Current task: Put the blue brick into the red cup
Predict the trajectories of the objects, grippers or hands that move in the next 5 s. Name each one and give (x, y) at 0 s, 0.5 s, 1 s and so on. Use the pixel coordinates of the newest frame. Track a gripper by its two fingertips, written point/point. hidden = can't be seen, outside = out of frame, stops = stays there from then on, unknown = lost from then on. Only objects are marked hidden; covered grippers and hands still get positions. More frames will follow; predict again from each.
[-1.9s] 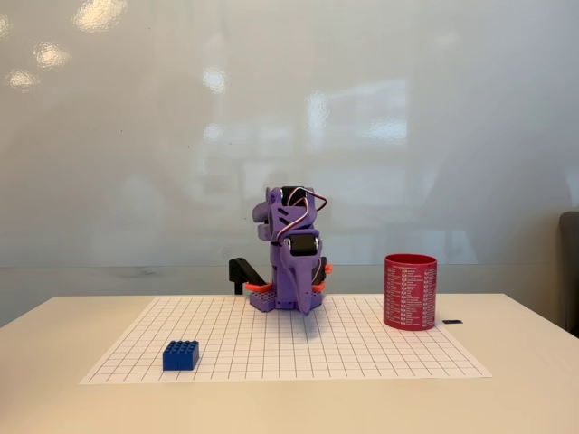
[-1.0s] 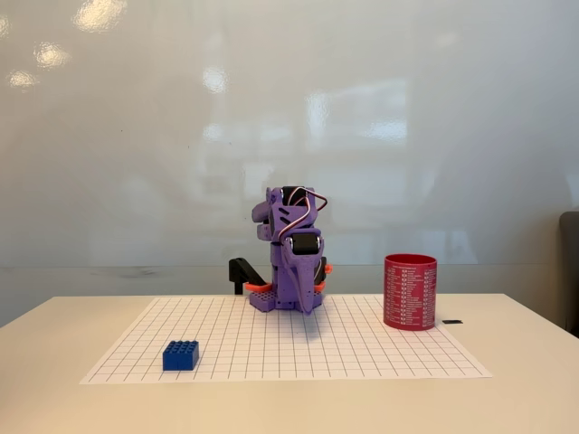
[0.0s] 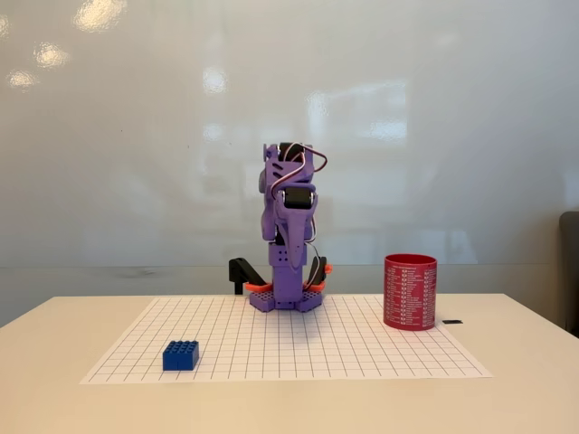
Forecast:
gripper: (297, 271)/(297, 271) (237, 253)/(237, 253) (220, 307)/(220, 307) (223, 322)/(223, 322) (203, 320)/(203, 320) (214, 328)/(214, 328) (205, 333)/(205, 333) (193, 337)/(185, 338) (206, 347)/(196, 361) (202, 341)/(162, 353) (198, 340)/(163, 354)

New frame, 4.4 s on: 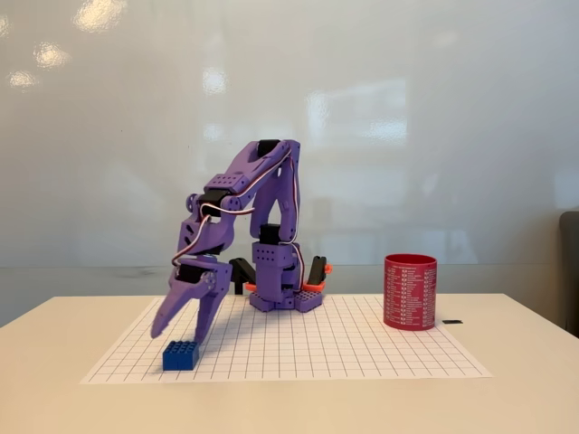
blue brick: (181, 355) (181, 355) (181, 355) (181, 355) (184, 350) (235, 297) (299, 232) hidden hidden hidden hidden
gripper: (197, 342)/(154, 351) (201, 338)/(166, 351) (199, 346)/(164, 366) (197, 348)/(168, 377) (190, 355)/(185, 365) (197, 327)/(193, 334) (280, 245)/(287, 243) (383, 225)/(400, 220) (396, 249)/(415, 247) (394, 257)/(418, 255) (392, 257)/(416, 255)

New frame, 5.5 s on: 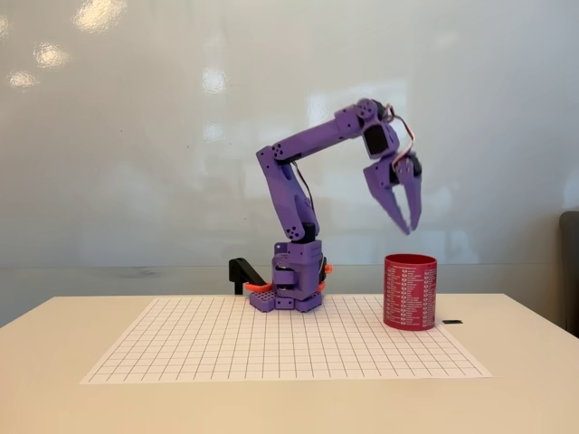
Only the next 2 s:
gripper: (413, 233)/(413, 233) (326, 163)/(326, 163) (279, 186)/(279, 186) (275, 316)/(275, 316) (275, 320)/(275, 320)

